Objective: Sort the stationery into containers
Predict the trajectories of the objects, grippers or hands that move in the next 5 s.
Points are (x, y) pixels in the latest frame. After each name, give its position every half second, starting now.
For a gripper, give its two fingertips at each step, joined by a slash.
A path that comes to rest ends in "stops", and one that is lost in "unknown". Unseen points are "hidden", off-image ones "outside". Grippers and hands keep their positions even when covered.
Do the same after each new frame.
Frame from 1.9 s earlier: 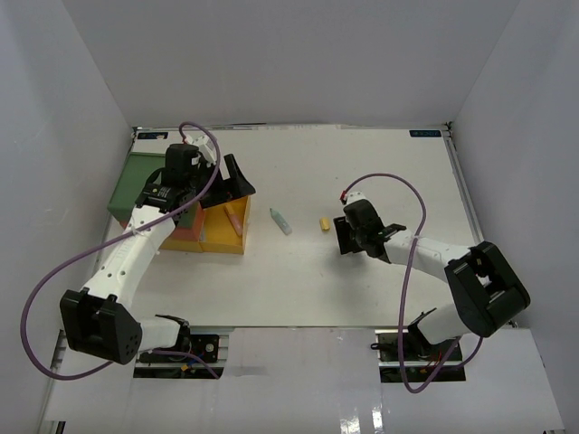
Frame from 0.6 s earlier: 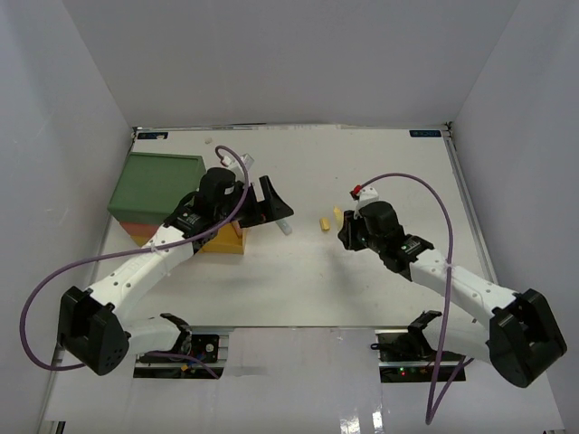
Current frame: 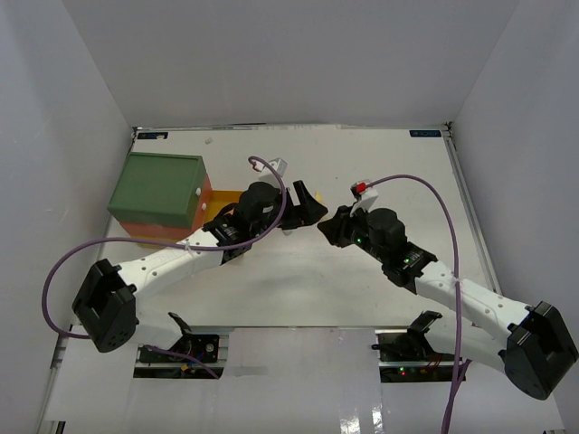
yellow highlighter: (321, 207) (321, 206) (320, 208) (318, 208) (278, 197) (266, 200) (260, 207) (258, 207) (256, 206) (258, 207) (262, 207)
yellow highlighter cap: hidden hidden hidden (325, 223) (325, 223) hidden (325, 223) (325, 223) (325, 223) (325, 222) (322, 207)
robot's left gripper: (305, 212)/(326, 209) (310, 209)/(328, 206) (322, 209)/(326, 208) (319, 212)/(323, 212) (273, 195)/(277, 195) (269, 204)/(272, 205) (263, 209)/(266, 211) (258, 209)/(261, 210) (258, 209)/(262, 211) stops
robot's right gripper: (319, 224)/(325, 222) (317, 222)/(323, 220) (317, 221)/(322, 219) (316, 226)/(325, 224) (325, 239)/(351, 232) (315, 221)/(341, 210) (310, 217)/(335, 209) (315, 225)/(336, 219) (315, 227)/(332, 222) (318, 223)/(329, 220) (320, 220)/(327, 218)

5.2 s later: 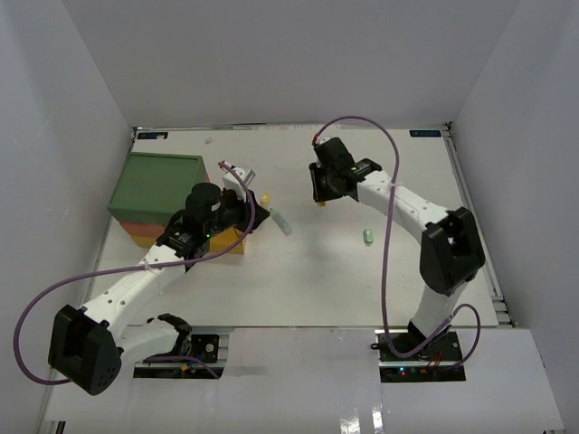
yellow highlighter: (263, 207) (276, 191) (274, 192) (273, 191) (272, 192) (272, 193) (271, 195) (270, 199) (270, 202) stops
yellow highlighter cap: (321, 201) (299, 152) hidden hidden hidden hidden hidden hidden hidden hidden hidden
robot's left gripper: (266, 210)/(269, 212) (281, 194)/(284, 196) (278, 193)/(281, 195) (277, 193)/(280, 194) (277, 193)/(280, 195) (276, 193)/(279, 194) (275, 196)/(278, 198) (275, 198)/(278, 200) (273, 203)/(276, 205) (274, 204)/(277, 206) (272, 209)/(275, 211)
robot's right gripper: (315, 197)/(322, 196) (291, 143)/(299, 142) (264, 157)/(272, 156) (270, 157)/(278, 156) (269, 160)/(277, 159) (269, 164)/(277, 163) (271, 171)/(278, 170) (268, 174)/(276, 174) (268, 182)/(275, 181) (267, 183)/(275, 183) (266, 189)/(274, 188)

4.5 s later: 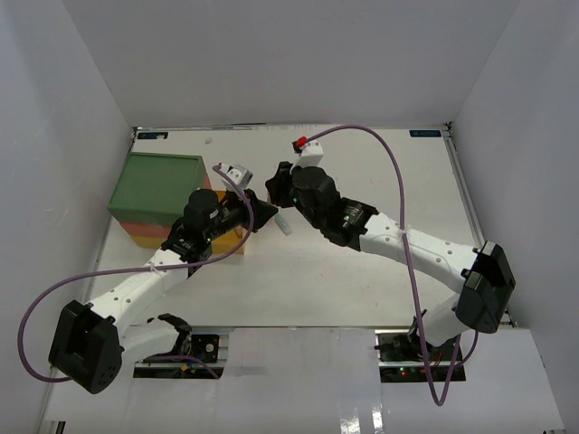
yellow highlighter: (269, 204) (268, 206) (268, 208) (268, 208) (269, 205) (271, 203) (272, 205) (273, 208) (268, 230) (271, 227) (271, 215)
robot's left gripper: (274, 205)/(277, 207) (272, 209)/(275, 211) (273, 210)/(276, 212) (273, 209)/(276, 211) (274, 205)/(277, 207) (276, 203)/(279, 205) (276, 201)/(279, 203) (277, 208)/(280, 210) (273, 227)/(275, 229) (276, 227)/(279, 229) (278, 219)/(281, 221)
robot's right gripper: (267, 184)/(275, 183) (266, 189)/(274, 188) (267, 190)/(275, 189) (266, 189)/(275, 188) (267, 189)/(275, 188) (268, 189)/(276, 188) (269, 192)/(277, 191) (273, 194)/(281, 193) (268, 212)/(276, 210) (271, 220)/(285, 217) (282, 213)/(307, 207)

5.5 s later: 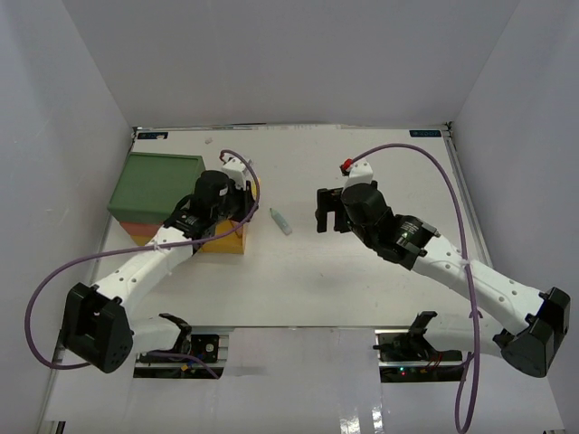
yellow highlighter: (252, 199) (242, 210) (232, 222) (227, 228) (227, 228) (227, 228) (227, 228) (227, 228) (227, 228) (227, 228) hidden
yellow highlighter cap: (253, 187) (244, 196) (234, 205) (230, 209) hidden hidden hidden hidden hidden hidden hidden
green highlighter: (281, 222) (281, 222) (281, 222) (281, 222) hidden hidden (289, 227) (284, 202) (281, 191) stops
robot's left gripper: (253, 203)/(257, 205) (228, 213)/(235, 214) (226, 201)/(249, 201) (229, 182)/(255, 181) (222, 196)/(248, 194) (221, 204)/(247, 202) (228, 211)/(251, 208) (244, 211)/(262, 203) (266, 196)/(285, 189) (273, 191)/(290, 184) (282, 190)/(293, 186)
robot's right gripper: (317, 213)/(349, 207) (334, 229)/(365, 224) (320, 238)/(344, 227) (286, 229)/(304, 217) (280, 235)/(293, 225) (281, 235)/(289, 227) (290, 237)/(296, 233) (286, 215)/(292, 212) (281, 210)/(287, 207) stops

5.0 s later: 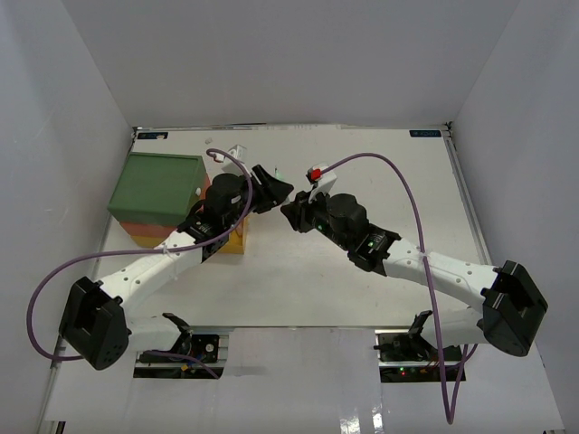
green highlighter: (282, 187) (284, 189) (283, 193) (277, 203) (273, 218) (272, 219) (274, 222) (276, 224) (277, 220) (272, 213) (269, 211)
green highlighter cap: hidden hidden hidden (368, 237) (368, 237) (368, 237) (368, 237) (368, 236) hidden hidden (276, 176)
robot's left gripper: (282, 190)/(292, 186) (289, 189)/(292, 188) (289, 194)/(293, 194) (280, 202)/(283, 204) (282, 223)/(284, 227) (281, 220)/(283, 224) (283, 224)/(285, 227) (284, 226)/(286, 230) (288, 224)/(290, 227) (279, 214)/(282, 217) (277, 210)/(280, 213)
robot's right gripper: (282, 207)/(288, 204) (283, 208)/(289, 205) (297, 229)/(317, 221) (343, 219)/(373, 218) (355, 226)/(381, 228) (358, 232)/(378, 232) (361, 235)/(376, 235) (365, 234)/(372, 234) (347, 200)/(354, 200) (283, 173)/(291, 172) (271, 175)/(279, 173)

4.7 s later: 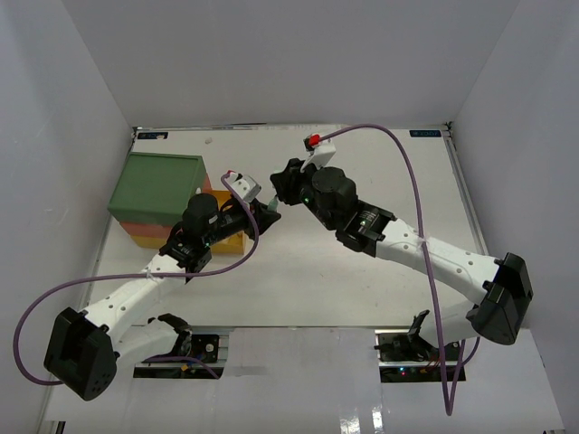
robot's left gripper: (278, 211)/(281, 214) (277, 209)/(280, 212) (276, 208)/(279, 211) (274, 209)/(277, 212) (274, 209)/(277, 212) (272, 211)/(275, 214) (273, 210)/(276, 213) (273, 208)/(277, 210) (280, 209)/(283, 211) (280, 211)/(283, 213) (274, 228)/(277, 231)
robot's right gripper: (273, 175)/(281, 174) (270, 176)/(278, 174) (269, 178)/(277, 176) (269, 182)/(276, 180) (266, 188)/(273, 187) (264, 192)/(272, 191) (263, 194)/(271, 193) (266, 195)/(274, 194) (273, 197)/(280, 197) (272, 199)/(280, 198) (267, 212)/(274, 211)

